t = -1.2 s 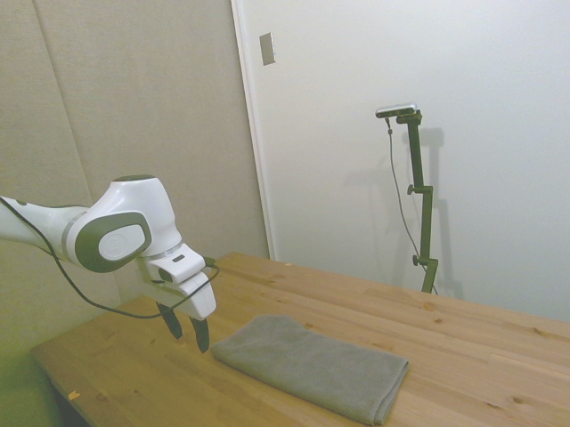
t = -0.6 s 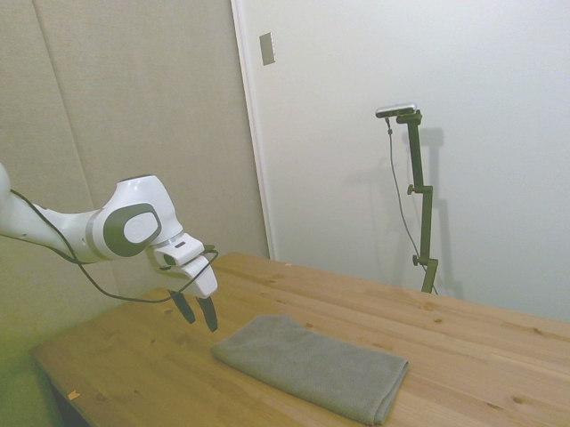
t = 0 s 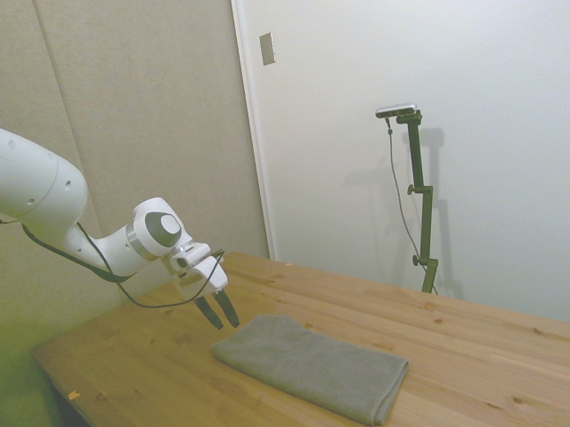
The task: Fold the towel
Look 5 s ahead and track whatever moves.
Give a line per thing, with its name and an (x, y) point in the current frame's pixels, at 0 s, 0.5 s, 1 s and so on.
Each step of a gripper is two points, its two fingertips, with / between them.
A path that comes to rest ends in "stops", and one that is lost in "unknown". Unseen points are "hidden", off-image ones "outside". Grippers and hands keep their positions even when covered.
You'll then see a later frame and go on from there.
gray towel: (314, 366) (314, 366) (314, 366) (315, 366) (315, 366) (314, 364) (312, 357) (317, 351) (329, 351) (344, 360) (350, 367)
gripper: (236, 323)/(221, 325) (239, 324)/(225, 328) (248, 327)/(235, 333) (260, 331)/(247, 337) (260, 338)/(253, 342) (258, 338)/(255, 339) (259, 309)/(259, 310) (291, 308)/(290, 308) (308, 309)/(308, 309) (334, 335)/(334, 335) (344, 357)/(344, 356)

